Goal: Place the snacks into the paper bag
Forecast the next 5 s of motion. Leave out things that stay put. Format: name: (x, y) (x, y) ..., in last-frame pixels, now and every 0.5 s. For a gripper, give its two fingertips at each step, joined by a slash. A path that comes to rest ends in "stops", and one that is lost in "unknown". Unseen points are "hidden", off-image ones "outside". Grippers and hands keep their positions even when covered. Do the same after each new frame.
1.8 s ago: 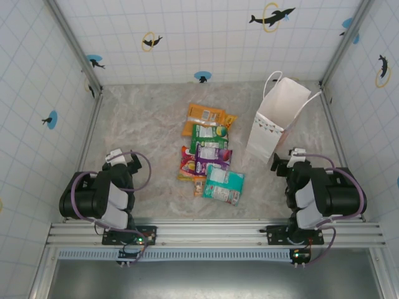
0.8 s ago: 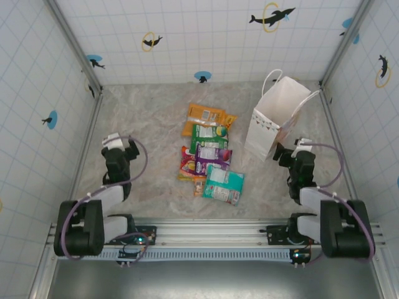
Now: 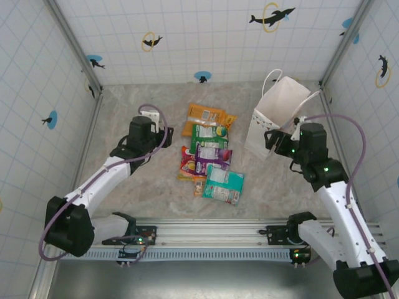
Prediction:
robot's left gripper: (160, 129)/(172, 130) (171, 132)/(183, 134) (169, 132)/(181, 134) (167, 133)/(180, 134) (167, 133)/(180, 133) (167, 136)/(180, 136) (167, 136)/(180, 137) (167, 137)/(180, 137) (173, 137)/(185, 137) (184, 146)/(192, 147) (195, 171)/(203, 172)
robot's right gripper: (266, 134)/(287, 141) (244, 118)/(269, 120) (249, 100)/(270, 104) (252, 96)/(262, 100) (255, 103)/(255, 103) (254, 111)/(254, 111) (249, 117)/(255, 115) (249, 118)/(262, 115) (250, 113)/(266, 110) (263, 110)/(280, 108) (263, 139)/(275, 140)

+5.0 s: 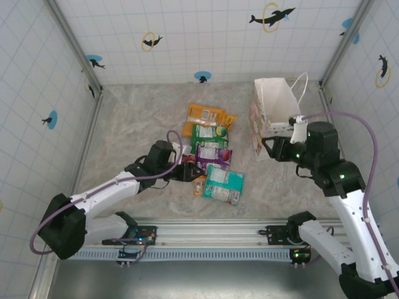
teal snack pouch: (223, 185) (223, 185) (223, 185) (223, 185) (223, 185) (225, 184) (223, 179) (215, 169) (215, 170) (219, 175) (222, 176)
small clear and orange snack packet: (206, 186) (206, 186) (206, 186) (206, 186) (206, 186) (206, 186) (206, 186) (203, 185) (198, 185) stops
robot's left gripper: (195, 172)/(203, 172) (198, 185)/(205, 185) (198, 189)/(205, 188) (200, 190)/(207, 189) (206, 188)/(212, 187) (213, 187)/(215, 186) (212, 180)/(212, 180) (205, 172)/(205, 172) (200, 174)/(200, 174) (206, 176)/(206, 176) (206, 172)/(206, 172)
robot's right gripper: (263, 140)/(275, 140) (255, 171)/(265, 174) (244, 188)/(252, 192) (238, 191)/(246, 195) (236, 191)/(241, 193) (237, 191)/(242, 194) (240, 182)/(247, 184) (242, 167)/(250, 165) (239, 164)/(248, 156) (225, 182)/(232, 168) (223, 182)/(225, 175)

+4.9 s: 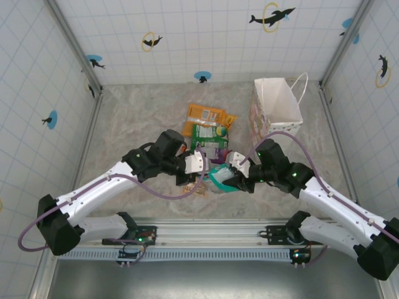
white paper bag: (275, 118) (275, 118) (275, 118) (275, 118) (275, 118) (276, 119) (278, 123) (279, 126) stops
teal snack pouch: (221, 178) (226, 164) (238, 140) (264, 100) (289, 60) (292, 72) hidden hidden hidden hidden hidden
purple snack pouch: (213, 162) (213, 162) (213, 162) (213, 162) (213, 162) (213, 162) (213, 162) (213, 162) (213, 162) (214, 162) (209, 155)
robot's left gripper: (206, 174)/(206, 174) (206, 157)/(208, 168) (192, 137)/(208, 151) (181, 141)/(202, 149) (182, 142)/(203, 150) (181, 146)/(201, 150) (182, 152)/(197, 153) (185, 154)/(198, 154) (192, 161)/(202, 160) (200, 160)/(203, 159) (201, 151)/(201, 151)
robot's right gripper: (223, 183)/(225, 174) (228, 172)/(228, 172) (243, 144)/(243, 144) (255, 99)/(255, 99) (290, 68)/(290, 68) (286, 91)/(288, 91) (279, 98)/(289, 98) (273, 105)/(283, 104) (266, 123)/(274, 121) (262, 127)/(269, 124) (264, 126)/(271, 123)

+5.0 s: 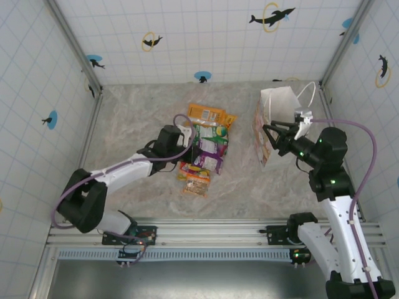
purple snack pouch: (209, 155) (209, 148) (212, 141) (213, 147) (212, 150) (210, 153) (216, 144) (225, 131) (237, 109) (263, 76) (288, 74)
robot's left gripper: (201, 152)/(201, 152) (201, 146)/(201, 146) (202, 142)/(202, 142) (202, 146)/(202, 146) (200, 152)/(200, 152) (200, 151)/(200, 151) (200, 147)/(200, 147) (185, 126)/(198, 141) (179, 137)/(196, 145) (181, 139)/(197, 146) (182, 141)/(198, 147)
robot's right gripper: (264, 126)/(271, 123) (260, 123)/(267, 117) (253, 123)/(260, 115) (228, 134)/(235, 120) (213, 153)/(218, 136) (212, 157)/(215, 145) (213, 152)/(214, 149) (225, 140)/(226, 138) (244, 106)/(244, 106) (275, 61)/(275, 61) (297, 74)/(297, 74)

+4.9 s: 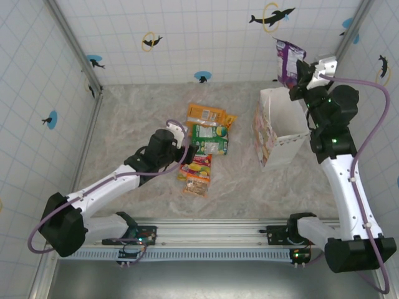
white paper bag: (280, 127) (279, 127) (279, 127) (279, 127) (279, 126) (278, 124) (278, 121) stops
purple snack pouch: (290, 64) (282, 102) (281, 128) (281, 128) hidden hidden hidden hidden hidden hidden (282, 123)
robot's left gripper: (182, 140)/(198, 147) (183, 140)/(199, 146) (183, 142)/(199, 149) (185, 143)/(200, 149) (185, 145)/(200, 151) (185, 145)/(199, 150) (183, 143)/(197, 148) (183, 144)/(197, 148) (186, 147)/(198, 151) (187, 155)/(197, 156) (182, 172)/(189, 172)
robot's right gripper: (298, 61)/(298, 61) (294, 92)/(294, 92) (286, 103)/(296, 101) (266, 122)/(279, 119) (260, 124)/(273, 122) (263, 121)/(263, 121) (259, 108)/(259, 108) (252, 103)/(264, 103) (259, 104)/(275, 103) (266, 108)/(282, 107) (261, 138)/(273, 137)

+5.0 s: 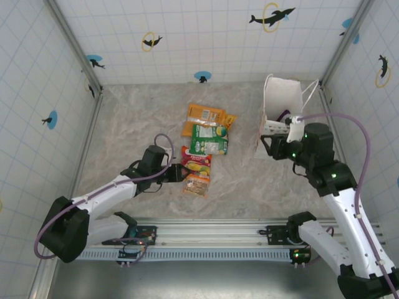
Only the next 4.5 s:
small clear and orange snack packet: (196, 185) (196, 185) (197, 186) (198, 185) (204, 174) (212, 165) (219, 161) (224, 159) (228, 157) (248, 127)
robot's left gripper: (182, 172)/(189, 172) (184, 181)/(190, 180) (186, 185)/(190, 184) (190, 184)/(190, 184) (194, 173)/(195, 173) (203, 163)/(203, 163) (208, 160)/(209, 160) (212, 157)/(212, 158) (215, 157)/(215, 158) (205, 150)/(212, 153)
robot's right gripper: (261, 137)/(273, 136) (251, 153)/(260, 151) (249, 155)/(257, 153) (248, 155)/(256, 152) (245, 157)/(253, 154) (241, 159)/(248, 156) (236, 161)/(240, 157) (233, 162)/(236, 158) (232, 162)/(232, 162) (245, 141)/(246, 141)

